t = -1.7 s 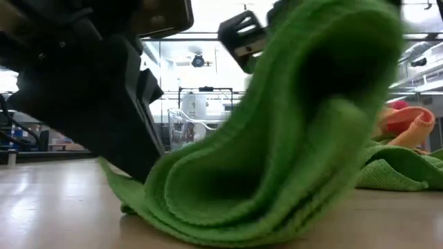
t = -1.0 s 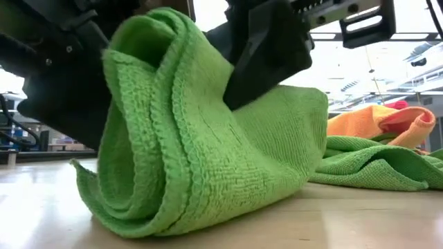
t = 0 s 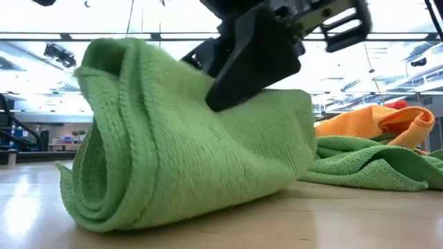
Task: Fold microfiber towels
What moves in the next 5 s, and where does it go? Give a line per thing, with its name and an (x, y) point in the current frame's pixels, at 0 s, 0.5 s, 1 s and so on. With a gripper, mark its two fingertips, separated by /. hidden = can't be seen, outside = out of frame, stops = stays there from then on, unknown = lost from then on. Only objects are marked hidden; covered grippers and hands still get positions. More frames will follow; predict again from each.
green microfiber towel: (187, 140) (176, 151) (176, 158) (177, 166) (180, 175) (181, 178) (181, 175) (194, 172) stops
robot's left gripper: outside outside (178, 42)/(176, 39) (141, 142)/(140, 142) (139, 144)/(138, 144) (141, 143)/(140, 143) (128, 122)/(126, 121) (119, 125)/(115, 124) outside (107, 77)/(71, 69) (157, 113)/(136, 116)
robot's right gripper: (210, 103)/(195, 108) (187, 103)/(168, 110) (182, 107)/(167, 115) (196, 83)/(177, 95) (210, 109)/(186, 117) (232, 168)/(212, 165) (207, 110)/(188, 118) (243, 169)/(221, 168) (206, 107)/(188, 117) (252, 78)/(228, 86) (270, 68)/(234, 62)

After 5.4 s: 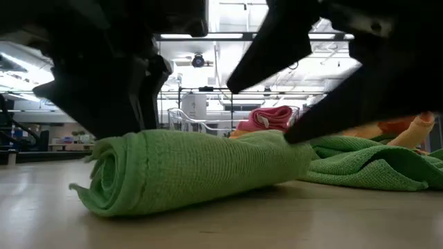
green microfiber towel: (194, 171) (179, 174) (179, 155) (179, 135) (227, 51) hidden hidden hidden hidden hidden hidden
robot's left gripper: (151, 161)/(140, 170) (138, 169)/(129, 175) (141, 176)/(134, 182) (105, 112)/(94, 111) (115, 48)/(86, 47) outside outside outside outside outside outside
robot's right gripper: (286, 130)/(232, 85) (247, 196)/(207, 131) (223, 197)/(192, 151) (210, 178)/(202, 167) (221, 21)/(216, 20) outside outside outside outside outside outside

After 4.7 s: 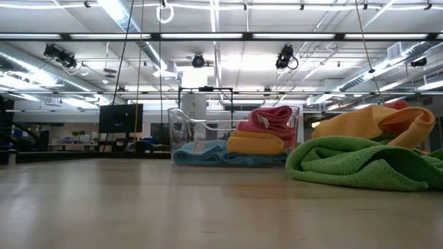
green microfiber towel: hidden hidden hidden hidden (276, 10) (242, 54) (210, 90) (212, 107) (217, 112) (217, 119) (217, 121)
robot's left gripper: outside outside outside outside outside (244, 59)/(245, 59) (208, 90)/(204, 92) (226, 101)/(224, 102) (220, 111)/(219, 112) (225, 115)/(223, 117) (222, 122)/(220, 125)
robot's right gripper: outside outside outside outside outside (329, 4)/(323, 15) (327, 3)/(322, 14) (322, 3)/(321, 13) (322, 11)/(323, 19) (321, 11)/(321, 19) (321, 11)/(319, 18)

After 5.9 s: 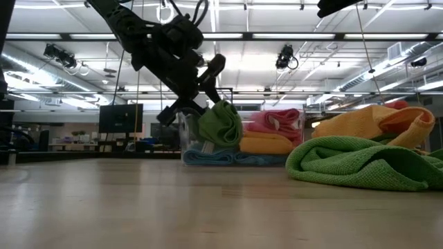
green microfiber towel: (217, 124) (212, 113) (211, 107) (210, 116) (203, 121) (201, 114) (196, 122) (199, 116) (208, 111) (238, 68) hidden
clear plastic bin: (242, 138) (242, 138) (242, 138) (241, 138) (237, 138) (234, 138) stops
rolled pink towel: (274, 124) (274, 124) (274, 124) (273, 124) (268, 124) (266, 124) stops
rolled orange towel: (265, 143) (265, 143) (265, 143) (264, 143) (260, 143) (255, 143) stops
folded blue towel: (264, 159) (264, 159) (264, 159) (262, 159) (259, 159) (255, 159) stops
robot's left gripper: (227, 115)/(218, 124) (225, 108)/(224, 109) (221, 95)/(220, 96) (220, 111)/(218, 111) (200, 124)/(198, 124) (199, 111)/(198, 111) (194, 129)/(193, 129) (200, 118)/(198, 117) (210, 115)/(208, 114) (244, 67)/(242, 68) (278, 7)/(278, 6)
robot's right gripper: (319, 9)/(319, 17) (319, 9)/(319, 17) (317, 6)/(317, 15) (317, 10)/(317, 19) (310, 12)/(314, 19) (304, 7)/(311, 17) (299, 9)/(308, 18) (297, 10)/(307, 20) (306, 24)/(313, 27) outside outside

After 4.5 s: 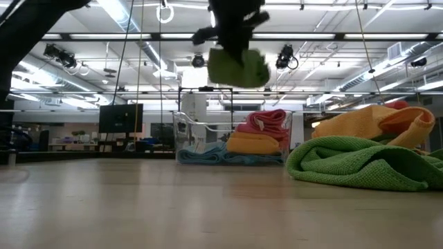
green microfiber towel: (238, 68) hidden hidden hidden hidden hidden hidden hidden hidden hidden (284, 0)
robot's left gripper: (244, 67)/(242, 68) (278, 7)/(278, 6) outside outside outside outside outside outside outside outside outside

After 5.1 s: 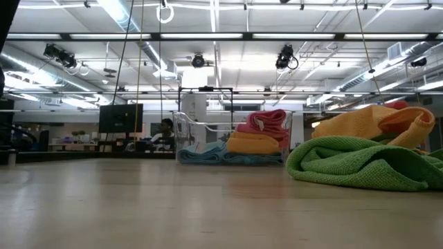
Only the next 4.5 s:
green microfiber towel: (284, 0) (287, 0) (276, 0) (241, 10) (218, 22) (201, 63) (195, 90) (195, 116) (204, 123) (204, 125)
robot's left gripper: outside outside outside (205, 21)/(205, 21) (173, 33)/(172, 32) (138, 51)/(135, 50) (120, 36)/(117, 35) (117, 42)/(115, 41) stops
robot's right gripper: outside outside outside outside (215, 13)/(216, 16) (194, 59)/(196, 61) (196, 84)/(198, 87) (198, 111)/(200, 114) (208, 120)/(210, 122) (207, 121)/(212, 127)

